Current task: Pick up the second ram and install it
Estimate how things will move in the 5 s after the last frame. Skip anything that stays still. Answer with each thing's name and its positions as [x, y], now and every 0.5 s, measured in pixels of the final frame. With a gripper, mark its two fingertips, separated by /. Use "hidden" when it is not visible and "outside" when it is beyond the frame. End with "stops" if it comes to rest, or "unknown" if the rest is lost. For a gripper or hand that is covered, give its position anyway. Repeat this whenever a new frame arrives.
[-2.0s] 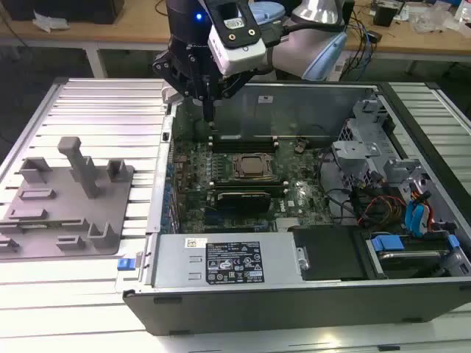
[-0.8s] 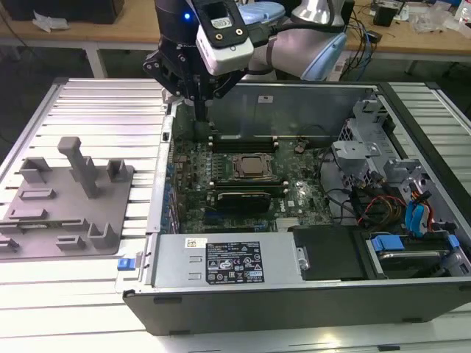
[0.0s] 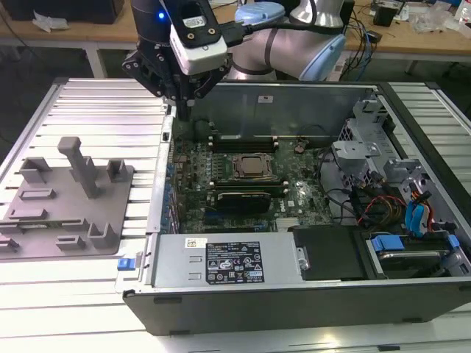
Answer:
gripper: [184, 125]/[184, 125] [178, 125]/[178, 125] [167, 125]/[167, 125] [154, 125]/[154, 125] [145, 125]/[145, 125] [132, 125]/[132, 125] [114, 125]/[114, 125] [97, 125]/[97, 125] [77, 126]/[77, 126] [65, 126]/[65, 126] [48, 129]/[48, 129]

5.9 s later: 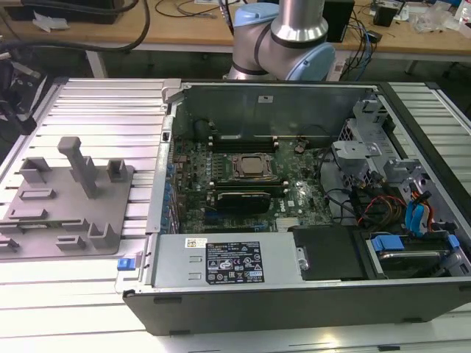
gripper: [28, 139]/[28, 139] [19, 146]/[19, 146] [16, 157]/[16, 157] [13, 164]/[13, 164] [12, 171]/[12, 171] [10, 177]/[10, 177] stops

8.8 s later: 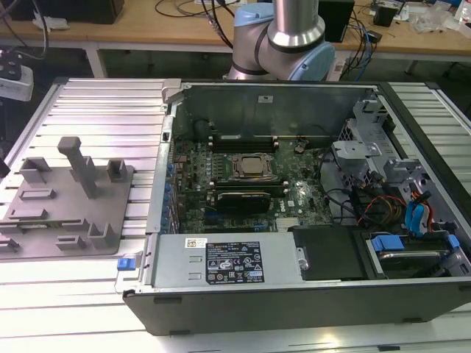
gripper: [2, 181]/[2, 181] [5, 184]/[5, 184] [9, 190]/[9, 190] [12, 198]/[12, 198] [16, 205]/[16, 205] [21, 213]/[21, 214] [24, 218]/[24, 218] [26, 221]/[26, 221] [30, 223]/[30, 224] [33, 219]/[29, 228] [33, 221]/[29, 230]

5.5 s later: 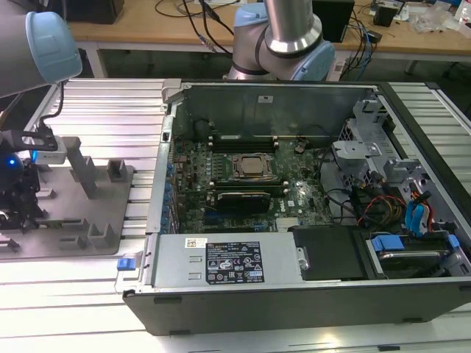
green RAM stick: [40, 224] [40, 224] [40, 224] [40, 224] [40, 223] [40, 223] [39, 222] [34, 216] [28, 207] [22, 198] [17, 184]
gripper: [35, 225]/[31, 235] [33, 225]/[30, 235] [32, 228]/[30, 232] [32, 228]/[30, 232] [31, 230]/[31, 230] [30, 230]/[30, 230] [30, 230]/[30, 230] [25, 223]/[25, 223] [17, 213]/[17, 213] [7, 201]/[7, 201] outside

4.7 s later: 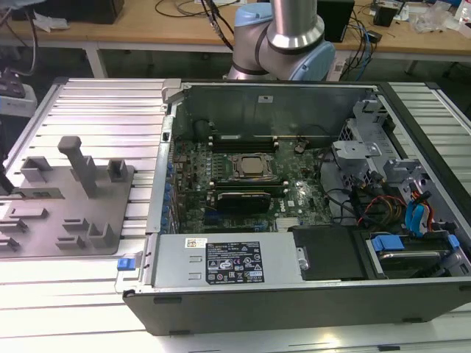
green RAM stick: [20, 194] [15, 178] [9, 161] [6, 145] [4, 129] [2, 113] [25, 113] [48, 113] [71, 112] [94, 112] [123, 112]
gripper: [4, 197]/[4, 197] outside outside outside outside outside outside [12, 115]/[12, 115] [56, 115]/[56, 115] [96, 115]/[96, 115] [121, 115]/[121, 115]

